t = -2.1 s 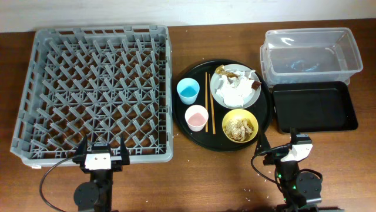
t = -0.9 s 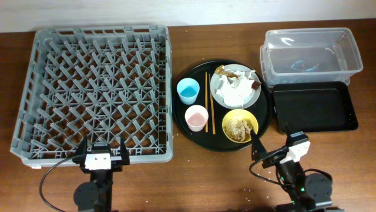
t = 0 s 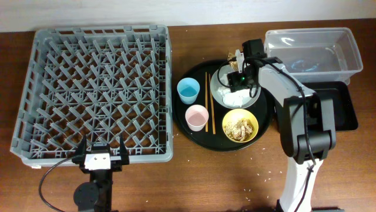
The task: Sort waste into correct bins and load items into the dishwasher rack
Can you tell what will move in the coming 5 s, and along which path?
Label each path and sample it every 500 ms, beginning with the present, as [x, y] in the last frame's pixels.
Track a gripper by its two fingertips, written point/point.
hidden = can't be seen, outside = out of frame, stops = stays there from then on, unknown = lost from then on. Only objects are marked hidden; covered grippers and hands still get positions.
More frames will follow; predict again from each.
crumpled white napkin: [236, 90] [258, 79] [288, 61] [292, 58] stops
gold-brown wrapper: [239, 67] hidden [324, 62] stops
yellow bowl: [240, 125] [239, 126] [239, 126] [241, 127] [278, 102] [312, 91] [321, 92] [322, 92] [290, 91] [256, 109] [246, 124]
food scraps: [239, 129] [238, 130] [238, 130] [240, 131] [282, 108] [307, 110] [310, 117] stops
robot's right gripper: [230, 85]/[249, 81] [303, 36]/[303, 36] [250, 62]/[276, 67] [221, 121]/[232, 120] [247, 95]/[247, 95] [306, 90]/[306, 90] [332, 89]/[332, 89] [332, 89]/[332, 89] [326, 90]/[326, 90] [229, 129]/[230, 129] [209, 97]/[223, 96]

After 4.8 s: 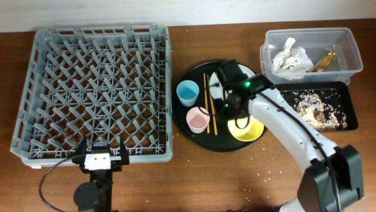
pink cup: [198, 120] [198, 120] [198, 120] [201, 117] [209, 105] [202, 89] [178, 86] [164, 92] [163, 93] [164, 92] [149, 72]
robot's left gripper: [86, 137]/[119, 135] [86, 137]/[119, 135] [86, 137]/[119, 135] [86, 137]/[119, 135] [89, 137]/[120, 133] [140, 105]/[150, 91] [172, 101]/[169, 88] [170, 100]/[168, 88] [166, 98]/[164, 84] [166, 95]/[163, 86] [146, 74]/[145, 69]
robot's right gripper: [218, 118]/[230, 116] [212, 94]/[226, 94] [213, 95]/[226, 95] [203, 110]/[213, 111] [240, 96]/[240, 96] [230, 89]/[230, 89] [181, 81]/[181, 81] [175, 95]/[176, 95] [174, 94]/[174, 94] [171, 88]/[173, 88] [216, 76]/[227, 80]

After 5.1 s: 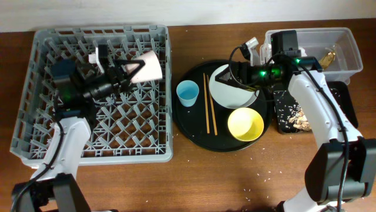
pink cup: [146, 67] [144, 122] [148, 113] [138, 123] [135, 122] stops
blue cup: [188, 93] [188, 93] [188, 93] [188, 93] [190, 92] [198, 86] [199, 80] [179, 75] [179, 68] [141, 75] [130, 84]
robot's left gripper: [143, 73]/[143, 64] [132, 116]/[151, 115] [134, 109]/[153, 108] [128, 119]/[146, 116] [119, 89]/[149, 78] [146, 85]/[174, 81] [174, 82]/[184, 85] [172, 77]/[184, 80] [173, 77]/[180, 78] [130, 85]/[146, 84] [123, 94]/[141, 93]
robot's right gripper: [217, 78]/[228, 82] [220, 86]/[234, 89] [221, 86]/[235, 89] [221, 88]/[235, 90] [196, 85]/[207, 86] [202, 84]/[202, 84] [204, 76]/[204, 76] [183, 74]/[183, 74] [179, 69]/[180, 69] [189, 79]/[197, 82] [193, 89]/[205, 91]

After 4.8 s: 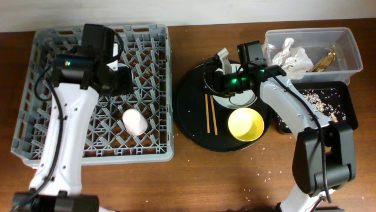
yellow bowl: [246, 124] [246, 124] [245, 124] [245, 124] [240, 124] [233, 122] [184, 85] [124, 36] [140, 41] [146, 45] [151, 52]
blue cup: [122, 75] [141, 99] stops
robot's left gripper: [109, 88]/[128, 86] [124, 97]/[151, 96] [165, 75]/[193, 80] [182, 83]/[209, 89] [188, 85]/[215, 91] [217, 114]/[224, 117] [178, 55]/[178, 55] [119, 36]/[119, 36] [134, 40]/[134, 40] [147, 44]/[149, 45] [185, 64]/[204, 72]
robot's right gripper: [193, 88]/[204, 90] [194, 90]/[205, 92] [254, 103]/[275, 108] [257, 127]/[264, 129] [250, 121]/[258, 123] [270, 102]/[291, 112] stops

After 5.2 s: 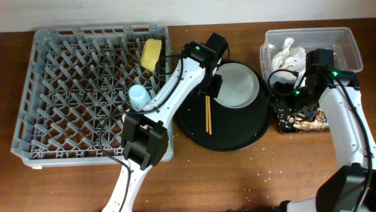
wooden chopstick: [207, 102] [206, 103] [200, 105] [167, 75] [138, 79] [165, 108] stops
wooden chopstick: [209, 104] [209, 104] [209, 104] [209, 104] [209, 104] [209, 104] [209, 104] [210, 104] [211, 104] [161, 61] [162, 95]
robot's left gripper: [196, 89]/[213, 94] [199, 107]/[210, 109] [195, 104]/[203, 104] [154, 69]/[154, 69] [146, 80]/[146, 80] [161, 89]/[175, 89] [206, 110]/[213, 111] [208, 117]/[213, 118] [209, 117]/[211, 117] [172, 74]/[172, 74] [159, 106]/[162, 106]

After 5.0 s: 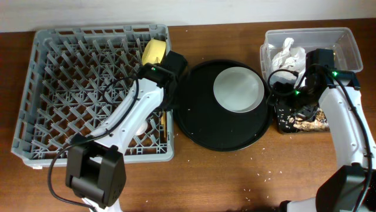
wooden chopstick: [162, 95] [158, 110] stops
light grey plate: [239, 90] [239, 90] [239, 90] [193, 68] [148, 47] [121, 39] [121, 52] [122, 58] [122, 58] [122, 59] [123, 61]
robot's left gripper: [159, 106]/[162, 106] [197, 85]/[209, 86] [211, 96]/[218, 96] [157, 43]/[157, 43] [95, 33]/[95, 33] [114, 44]/[124, 47] [127, 36]/[156, 45] [175, 57]/[202, 66] [175, 57]/[202, 65] [175, 57]/[202, 65] [104, 3]/[146, 20]
robot's right gripper: [268, 102]/[294, 114] [268, 102]/[294, 113] [268, 102]/[294, 113] [268, 102]/[294, 113] [268, 101]/[294, 113] [268, 101]/[294, 113] [268, 102]/[294, 113] [268, 101]/[294, 113] [254, 122]/[283, 116] [252, 132]/[280, 126] [251, 133]/[280, 126]

